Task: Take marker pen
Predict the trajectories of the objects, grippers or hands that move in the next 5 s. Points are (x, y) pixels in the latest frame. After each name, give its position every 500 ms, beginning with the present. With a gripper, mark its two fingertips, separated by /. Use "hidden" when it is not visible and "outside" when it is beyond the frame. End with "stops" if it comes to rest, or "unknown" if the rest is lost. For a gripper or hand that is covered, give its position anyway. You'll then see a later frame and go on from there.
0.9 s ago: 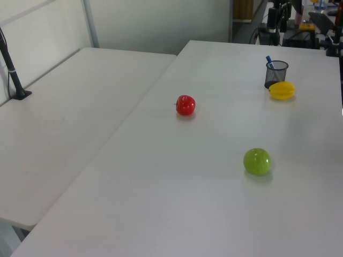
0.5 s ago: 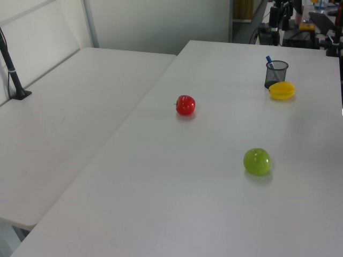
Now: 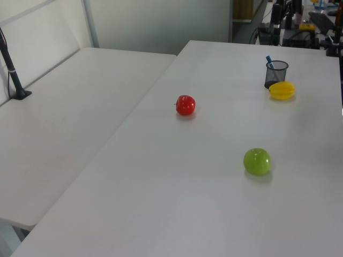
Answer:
blue and white marker pen: (274, 71) (274, 71) (274, 71) (274, 71) (274, 71) (272, 72) (272, 72) (272, 72) (272, 72) (270, 68) (269, 55)
gripper: (287, 28)/(277, 35) (289, 22)/(277, 28) (284, 26)/(270, 32) (285, 41)/(272, 47) (279, 51)/(270, 56) (277, 52)/(269, 56) (275, 54)/(267, 57) (274, 57)/(266, 60) (271, 58)/(266, 60) (267, 57)/(265, 58) (263, 42)/(261, 43)

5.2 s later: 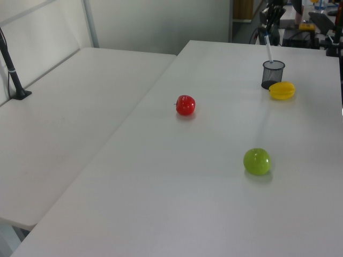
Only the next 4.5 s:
blue and white marker pen: (269, 47) (279, 45) (279, 70) (275, 94) (263, 110) (251, 123) (243, 131) stops
gripper: (266, 31)/(263, 32) (274, 27)/(272, 28) (266, 58)/(264, 59) (263, 81)/(261, 83) (249, 98)/(247, 100) (239, 108)/(235, 111) (234, 105)/(224, 115) (237, 71)/(223, 82) (261, 44)/(249, 54) (281, 35)/(270, 44)

